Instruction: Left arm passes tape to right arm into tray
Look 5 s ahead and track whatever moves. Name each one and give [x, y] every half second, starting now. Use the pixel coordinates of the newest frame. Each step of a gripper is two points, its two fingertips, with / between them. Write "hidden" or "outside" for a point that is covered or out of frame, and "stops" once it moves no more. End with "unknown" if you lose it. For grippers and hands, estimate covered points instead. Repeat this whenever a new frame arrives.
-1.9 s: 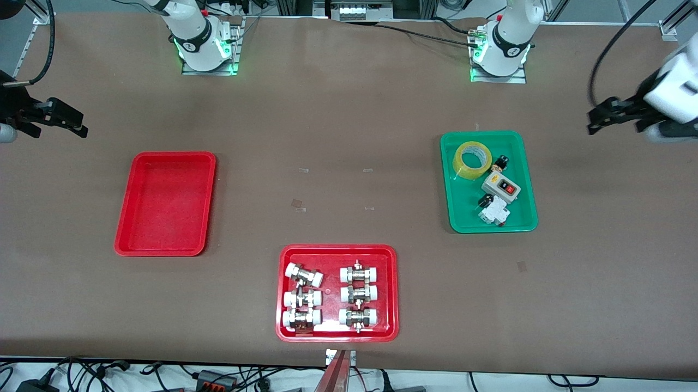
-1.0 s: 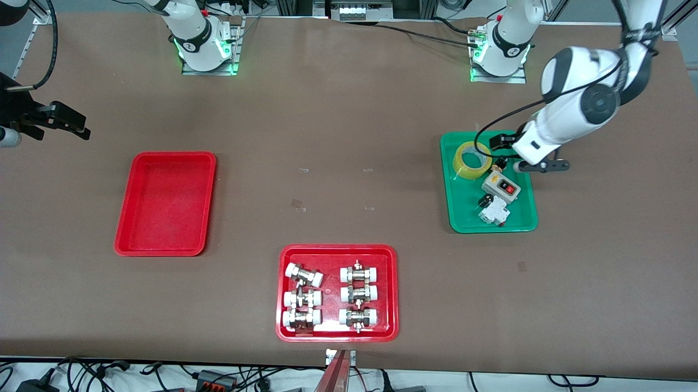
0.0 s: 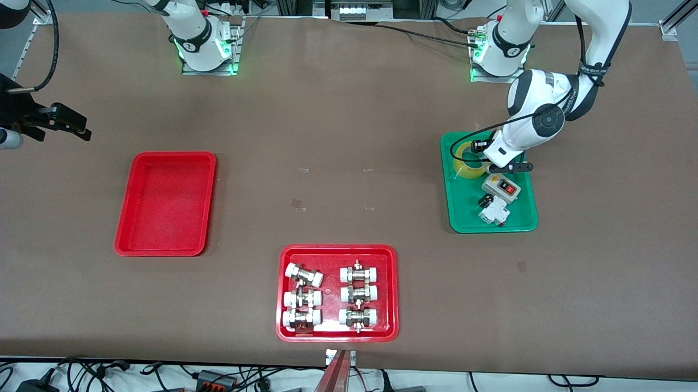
yellow tape roll: [471, 160] [469, 156] [467, 161] [408, 158] [360, 154] [336, 152] stops
robot's left gripper: [476, 151]/[493, 150] [481, 151]/[487, 151] [481, 158]/[488, 158] [423, 153]/[430, 152] [366, 145]/[373, 143] [347, 147]/[354, 146] stops
robot's right gripper: [44, 137]/[87, 137] [44, 137]/[87, 137] [44, 137]/[87, 137] [46, 138]/[89, 137] [49, 138]/[92, 138] [83, 151]/[122, 149] [157, 157]/[185, 148] [235, 149]/[255, 131] [283, 159]/[305, 139] [298, 163]/[320, 144] [303, 162]/[325, 144]

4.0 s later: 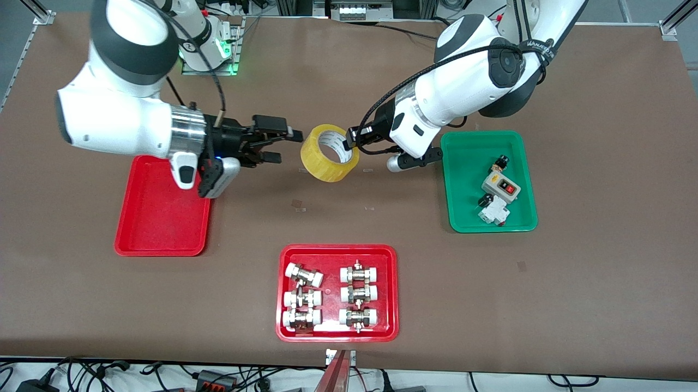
yellow tape roll: [330, 152] [330, 152] [330, 152] [330, 153] [330, 155] [329, 157] [321, 168] [257, 212] [187, 214] [169, 203] [174, 198]
robot's left gripper: [345, 146]/[352, 145] [344, 147]/[351, 145] [344, 147]/[351, 145] [345, 147]/[352, 145] [345, 147]/[352, 146] [346, 149]/[370, 144] [441, 162]/[473, 149] [498, 173]/[532, 161] [559, 159]/[599, 154] [609, 138]/[652, 135] [613, 123]/[658, 119]
robot's right gripper: [281, 158]/[302, 138] [297, 163]/[319, 144] [303, 162]/[325, 144] [309, 161]/[325, 147] [313, 159]/[325, 148] [313, 162]/[325, 151] [309, 171]/[321, 162] [240, 214]/[249, 213] [170, 212]/[176, 214] [154, 203]/[159, 203] [161, 197]/[165, 198]

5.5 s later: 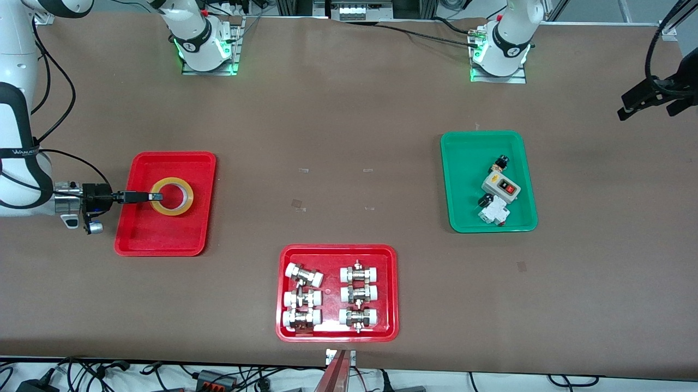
robot's left gripper: [622, 116]/[668, 112] [620, 126]/[666, 123] [620, 134]/[666, 131] [618, 134]/[664, 132] [616, 138]/[662, 135] [609, 139]/[656, 138] [616, 142]/[663, 139] [624, 141]/[671, 139] stops
robot's right gripper: [158, 196]/[162, 196] [159, 196]/[164, 196] [156, 199]/[166, 198] [153, 206]/[170, 201] [134, 210]/[155, 202] [105, 208]/[136, 205] [64, 195]/[104, 196] [37, 192]/[80, 194] [25, 182]/[70, 185] [39, 158]/[82, 161] [47, 148]/[90, 150]

